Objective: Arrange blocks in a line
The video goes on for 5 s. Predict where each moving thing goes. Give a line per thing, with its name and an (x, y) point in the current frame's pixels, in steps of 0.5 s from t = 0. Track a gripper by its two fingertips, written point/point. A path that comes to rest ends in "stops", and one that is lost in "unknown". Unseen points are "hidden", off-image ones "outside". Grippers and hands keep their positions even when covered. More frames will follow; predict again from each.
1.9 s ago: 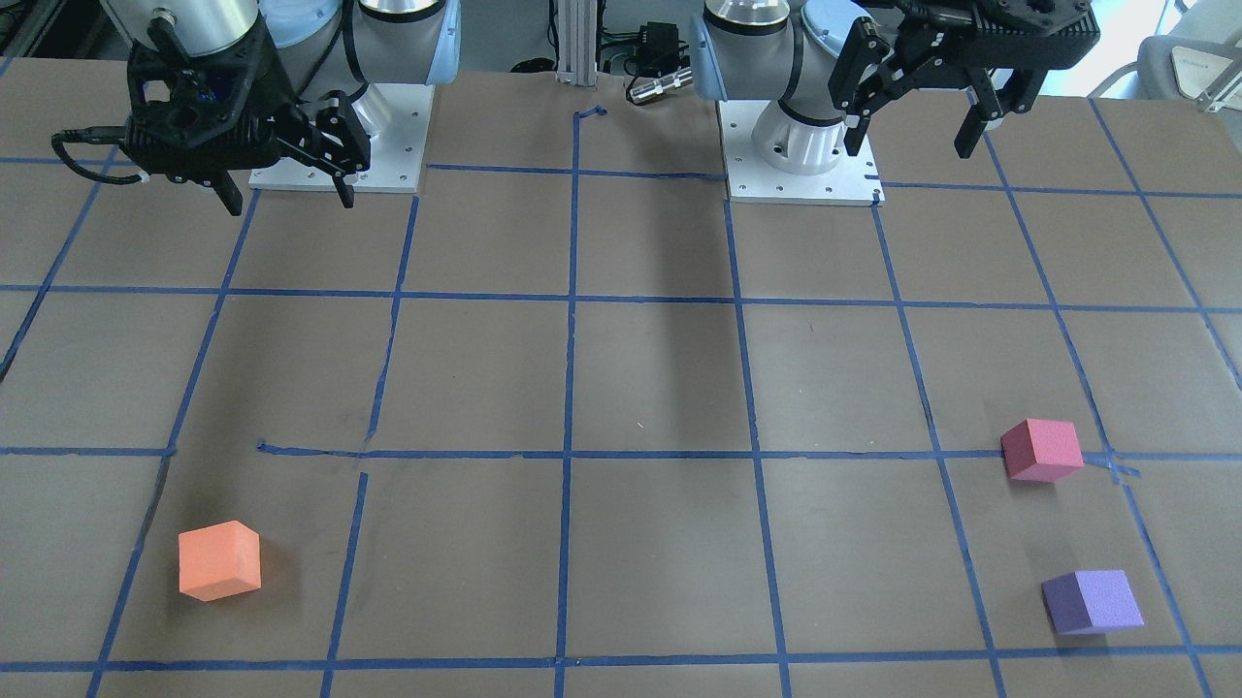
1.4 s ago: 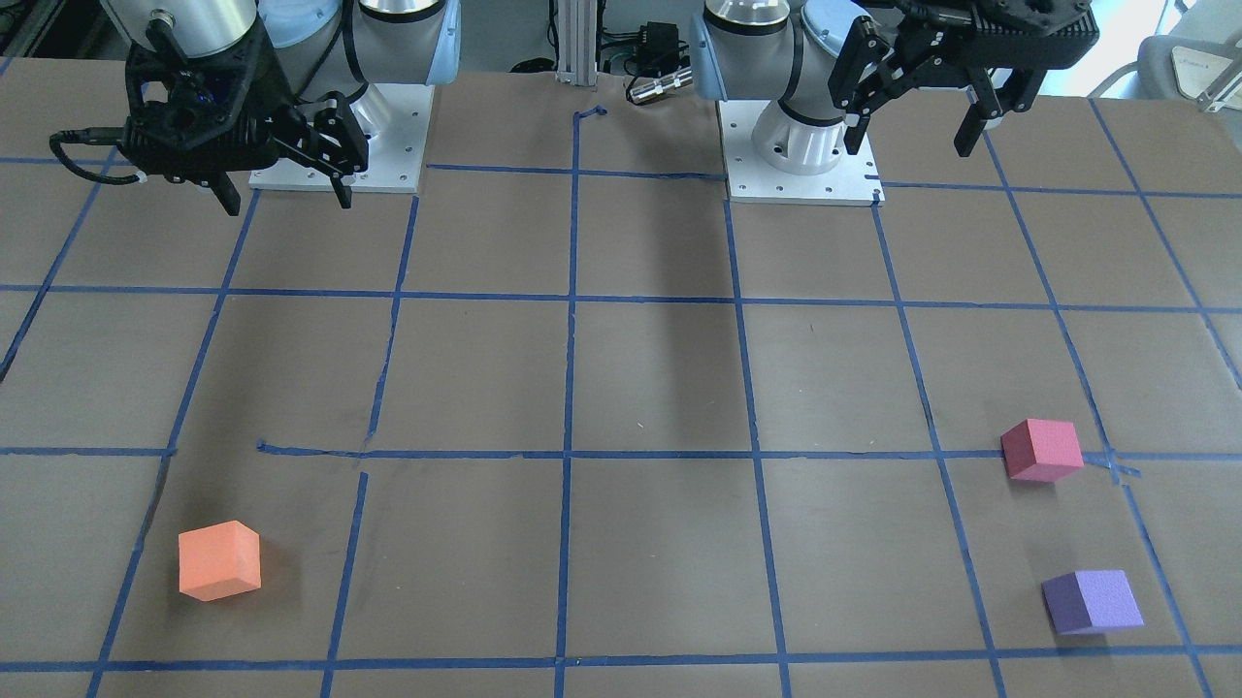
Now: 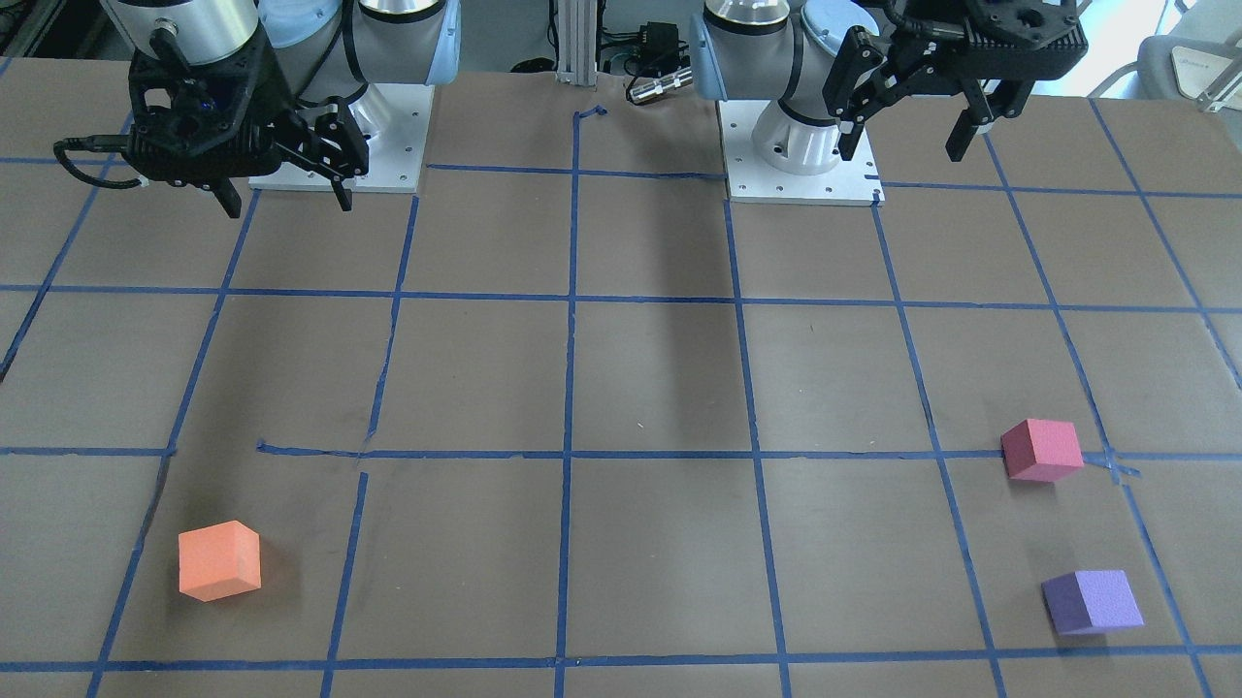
orange block: (219, 560) (219, 560) (219, 560) (219, 560) (219, 560) (219, 561) (221, 563) (221, 562) (219, 557) (217, 553) (356, 545)
robot's right gripper: (344, 206)/(242, 212) (324, 214)/(219, 220) (272, 270)/(168, 279) (250, 388)/(144, 406) (248, 503)/(149, 530) (233, 539)/(140, 567) (248, 544)/(159, 573) (259, 546)/(173, 576) (247, 551)/(178, 574) (240, 544)/(186, 557) (409, 514)/(358, 516)

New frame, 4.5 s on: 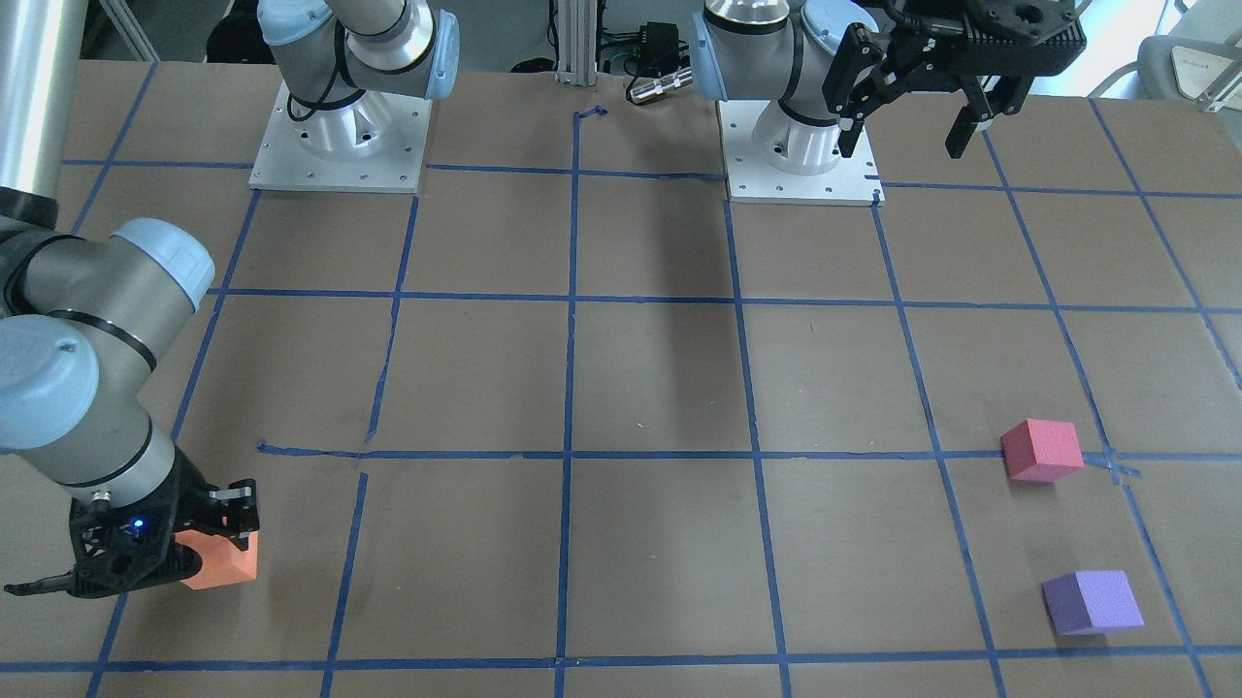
orange block: (217, 553) (359, 545) (500, 537) (608, 537) (627, 560) stops
robot's left gripper: (944, 155)/(846, 155) (944, 155)/(845, 156) (944, 155)/(845, 155) (944, 153)/(846, 154) (945, 151)/(847, 153) (942, 149)/(845, 150) (945, 147)/(848, 150) (939, 157)/(843, 159) (933, 169)/(838, 169) (906, 248)/(815, 248) (802, 396)/(710, 391)
robot's right gripper: (242, 543)/(188, 556) (412, 513)/(362, 515) (561, 515)/(514, 514) (632, 531)/(587, 531) (647, 560)/(602, 561) (666, 552)/(589, 552) (628, 489)/(539, 486) (492, 377)/(395, 373) (425, 311)/(333, 309) (414, 310)/(321, 309) (381, 303)/(280, 297)

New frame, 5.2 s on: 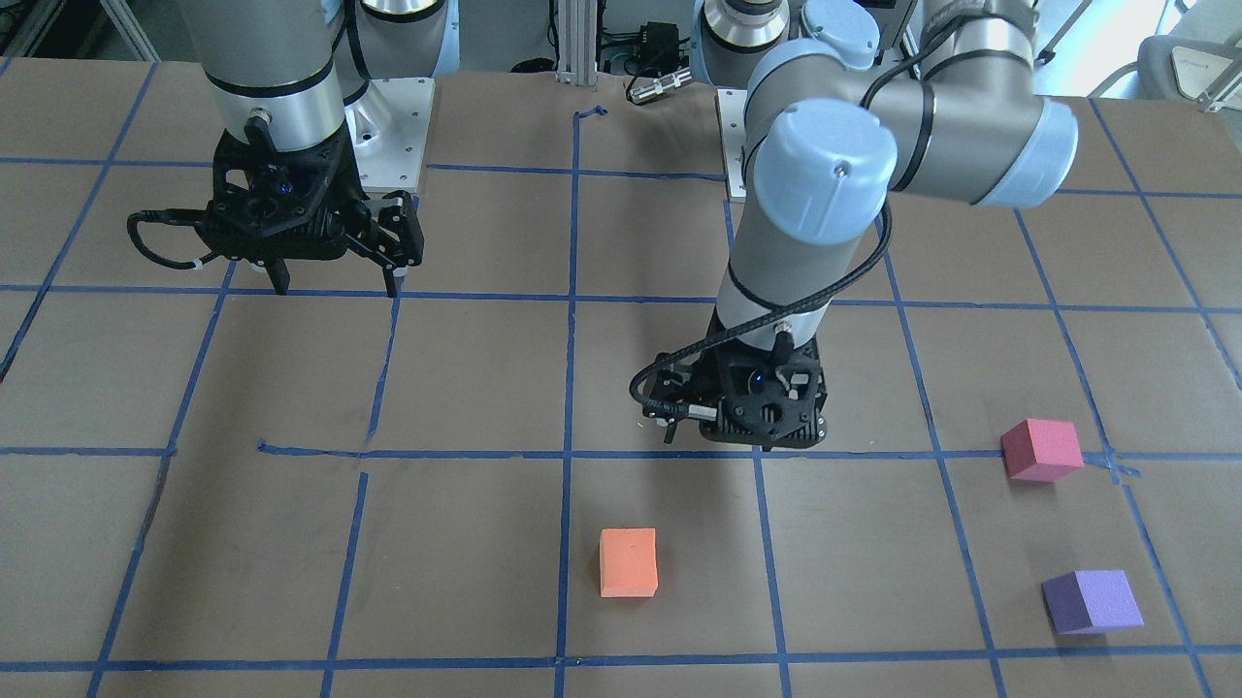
orange block: (629, 562) (629, 562) (629, 562) (654, 558) (749, 539) (844, 521) (932, 508) (1001, 507) (1070, 506) (1096, 511) (1083, 520)
robot's left gripper: (762, 443)/(672, 437) (710, 532)/(628, 531) (677, 552)/(600, 555) (666, 570)/(597, 572) (678, 575)/(634, 577) (818, 533)/(775, 540) (976, 500)/(935, 508) (1107, 477)/(1069, 482) (1132, 495)/(1094, 498) (1108, 520)/(1073, 520) (1095, 537)/(1061, 536)
robot's right gripper: (390, 292)/(289, 289) (396, 280)/(295, 284) (395, 272)/(293, 275) (396, 262)/(295, 267) (363, 263)/(260, 270) stops

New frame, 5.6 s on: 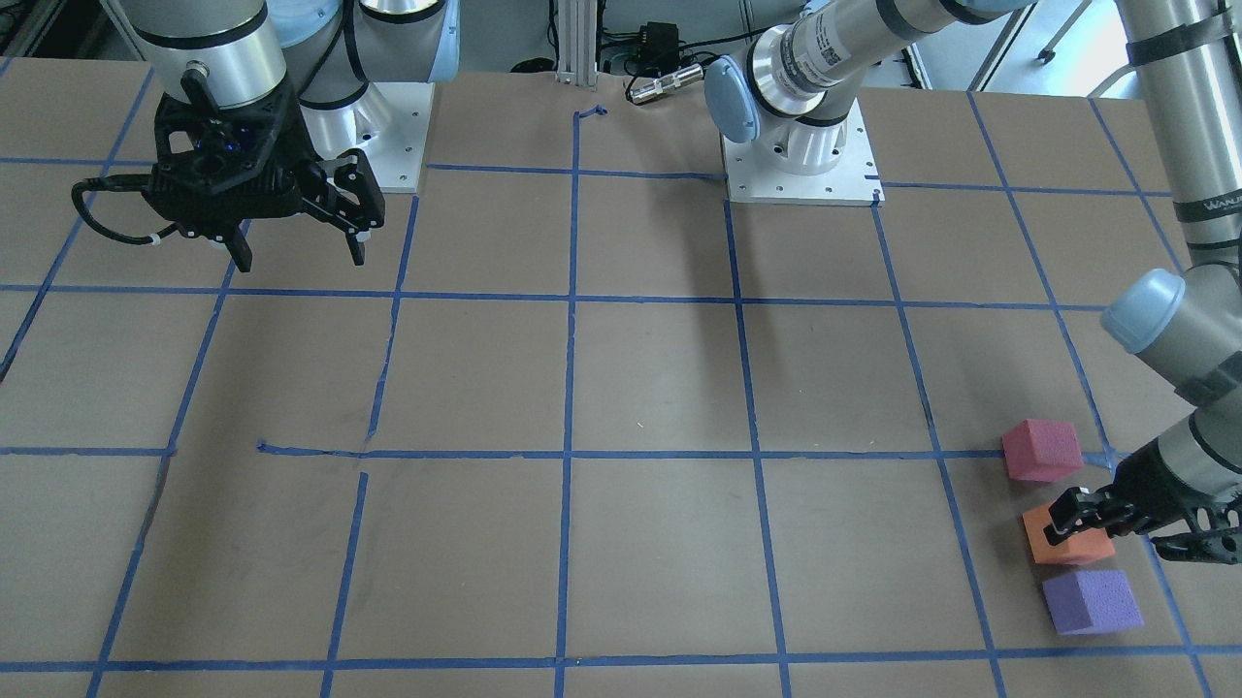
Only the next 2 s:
robot's left gripper: (1083, 541)/(1050, 540) (1120, 518)/(1055, 516) (1104, 380)/(1037, 379) (970, 298)/(885, 304) (877, 242)/(782, 241)
robot's right gripper: (357, 260)/(253, 266) (358, 259)/(255, 265) (358, 235)/(253, 241) (369, 209)/(266, 216) (369, 196)/(267, 202)

